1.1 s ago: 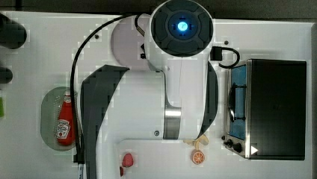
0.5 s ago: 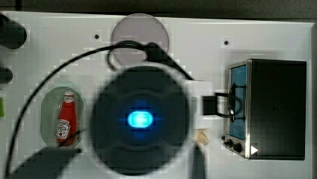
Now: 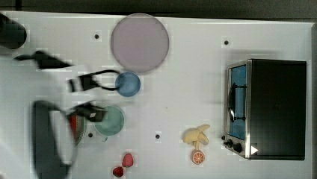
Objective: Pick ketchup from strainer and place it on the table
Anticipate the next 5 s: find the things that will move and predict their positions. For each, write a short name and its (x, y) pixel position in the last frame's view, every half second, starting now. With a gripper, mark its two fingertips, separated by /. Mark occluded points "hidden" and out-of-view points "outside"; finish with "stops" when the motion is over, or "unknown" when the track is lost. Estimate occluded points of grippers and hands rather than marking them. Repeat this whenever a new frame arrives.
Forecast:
red ketchup bottle: (67, 120) (67, 120) (67, 120) (67, 120) (67, 120) (67, 120) (59, 119) (38, 117) (76, 91) (115, 64) hidden
gripper: (96, 111)/(65, 97) (42, 126)/(9, 123) (49, 127)/(21, 128) (68, 130)/(44, 130) (71, 131)/(49, 131) (75, 124)/(59, 123) (65, 125)/(49, 123) (40, 128)/(20, 123) (47, 115)/(26, 110) (116, 77)/(99, 67) (184, 81)/(172, 67)

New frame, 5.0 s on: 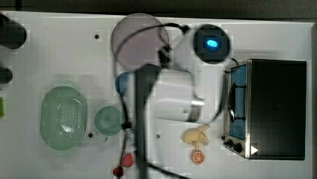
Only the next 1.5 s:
gripper: (181, 79)/(168, 65) (182, 106)/(171, 94) (169, 107)/(157, 97) (171, 111)/(156, 97)

